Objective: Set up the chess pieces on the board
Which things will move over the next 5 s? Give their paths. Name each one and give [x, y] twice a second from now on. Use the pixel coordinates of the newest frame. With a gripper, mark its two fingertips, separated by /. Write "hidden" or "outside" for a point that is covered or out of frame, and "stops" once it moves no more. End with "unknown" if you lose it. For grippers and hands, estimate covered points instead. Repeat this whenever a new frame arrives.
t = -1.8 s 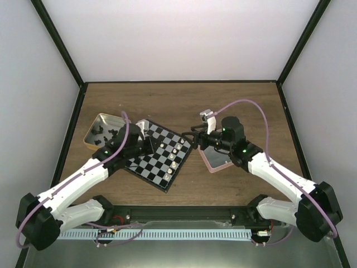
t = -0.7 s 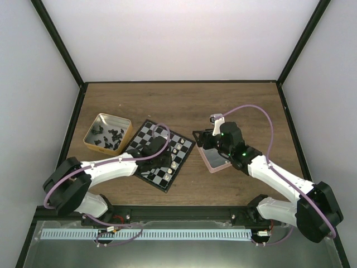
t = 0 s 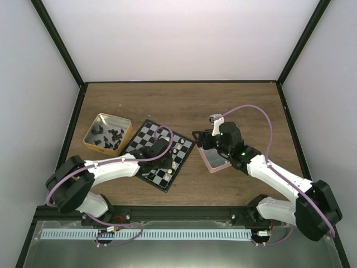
white chess pawn: hidden hidden hidden hidden hidden hidden hidden hidden [204, 133] [188, 141] [185, 147]
left gripper: [167, 160]/[168, 163] [162, 152]/[163, 158] [156, 143]/[157, 154] [153, 140]/[155, 152] [153, 140]/[155, 152] [153, 140]/[155, 152] [154, 141]/[155, 153] [156, 141]/[157, 153] [167, 141]/[166, 153] [178, 143]/[174, 152] [185, 145]/[181, 150]
right gripper: [192, 132]/[197, 143] [199, 134]/[203, 144] [206, 136]/[208, 145] [208, 138]/[210, 145] [206, 139]/[208, 146] [204, 141]/[205, 145] [203, 141]/[204, 144] [203, 140]/[204, 143] [204, 133]/[205, 136] [189, 140]/[188, 143] [186, 146]/[186, 148]

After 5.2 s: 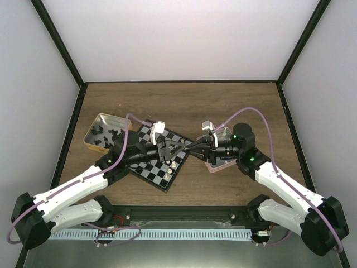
white chess pawn: [185, 148] hidden [181, 145] hidden hidden hidden hidden hidden hidden hidden [164, 167]
left gripper: [186, 145]/[183, 150] [187, 147]/[186, 150] [180, 144]/[180, 147] [159, 153]/[159, 156] [160, 162]/[161, 165] [163, 165]/[164, 168] [164, 165]/[165, 169] [164, 165]/[165, 169] [164, 162]/[164, 168] [166, 154]/[164, 164] [167, 147]/[164, 160]
right gripper: [186, 147]/[186, 150] [185, 148]/[185, 151] [187, 141]/[186, 152] [188, 138]/[193, 148] [189, 137]/[196, 147] [189, 137]/[196, 147] [189, 137]/[196, 147] [190, 137]/[196, 147] [194, 136]/[199, 146] [202, 134]/[205, 145] [209, 132]/[211, 143]

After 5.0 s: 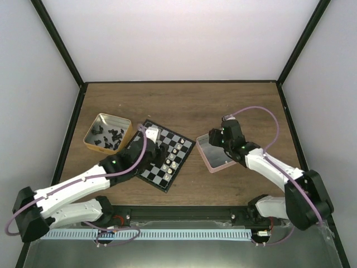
left gripper: [167, 146]/[164, 160] [165, 141]/[161, 157] [163, 139]/[160, 155] [164, 139]/[160, 155] stops
right gripper: [210, 132]/[211, 143] [211, 134]/[214, 142] [213, 135]/[215, 142] [213, 136]/[215, 143] [212, 136]/[214, 143] [211, 136]/[213, 143] [210, 137]/[212, 144] [210, 138]/[212, 146] [209, 139]/[211, 146] [207, 140]/[209, 147] [206, 142]/[207, 147]

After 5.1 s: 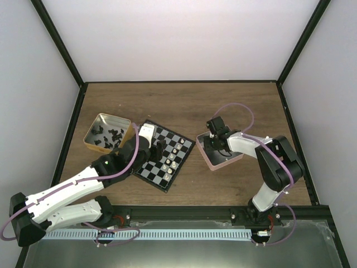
white chess piece: hidden hidden [205, 131] hidden hidden hidden [185, 146] hidden hidden hidden hidden
left gripper: [166, 141]/[162, 156] [165, 140]/[161, 156] [169, 140]/[166, 155] [179, 142]/[174, 153] [185, 143]/[182, 151] [190, 145]/[189, 149] [180, 145]/[179, 150] [154, 157]/[154, 161] [154, 171]/[154, 175] [165, 169]/[164, 173] [179, 156]/[177, 159]
right gripper: [205, 143]/[207, 147] [205, 143]/[206, 146] [205, 132]/[206, 135] [195, 138]/[194, 141] [193, 142]/[192, 145] [190, 146]/[190, 149] [192, 143]/[191, 154] [191, 143]/[200, 154] [195, 137]/[202, 150] [199, 134]/[205, 147] [206, 131]/[210, 145]

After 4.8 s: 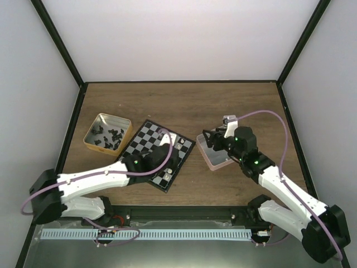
left gripper: [176, 159]/[175, 162] [183, 151]/[182, 154] [186, 148]/[185, 151] [186, 147]/[185, 151] [187, 147]/[184, 151] [187, 145]/[184, 151] [183, 139]/[180, 148] [175, 136]/[171, 147] [171, 136]/[167, 148] [164, 134]/[161, 147] [159, 133]/[157, 148]
right gripper: [203, 131]/[208, 145] [212, 130]/[215, 145] [215, 130]/[218, 145] [215, 130]/[218, 145] [215, 130]/[218, 145] [215, 130]/[218, 145] [220, 136]/[220, 145] [222, 139]/[221, 146] [221, 141]/[222, 145] [215, 138]/[215, 141] [195, 138]/[196, 141]

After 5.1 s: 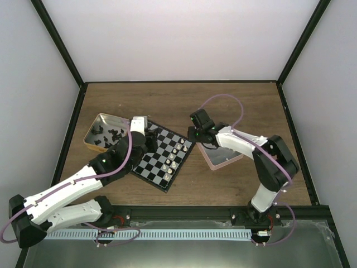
left gripper: [158, 133]/[156, 148] [158, 134]/[156, 149] [158, 134]/[156, 149] [158, 134]/[156, 149] [158, 134]/[156, 149] [158, 134]/[156, 149] [149, 131]/[149, 146] [133, 124]/[137, 142] [123, 121]/[129, 138] stops
right gripper: [189, 138]/[190, 141] [187, 142]/[188, 146] [196, 137]/[198, 141] [210, 137]/[211, 142] [223, 142]/[223, 148] [224, 144]/[225, 148] [209, 153]/[210, 156] [181, 167]/[182, 170] [163, 184]/[165, 187] [160, 183]/[162, 186] [159, 183]/[161, 185]

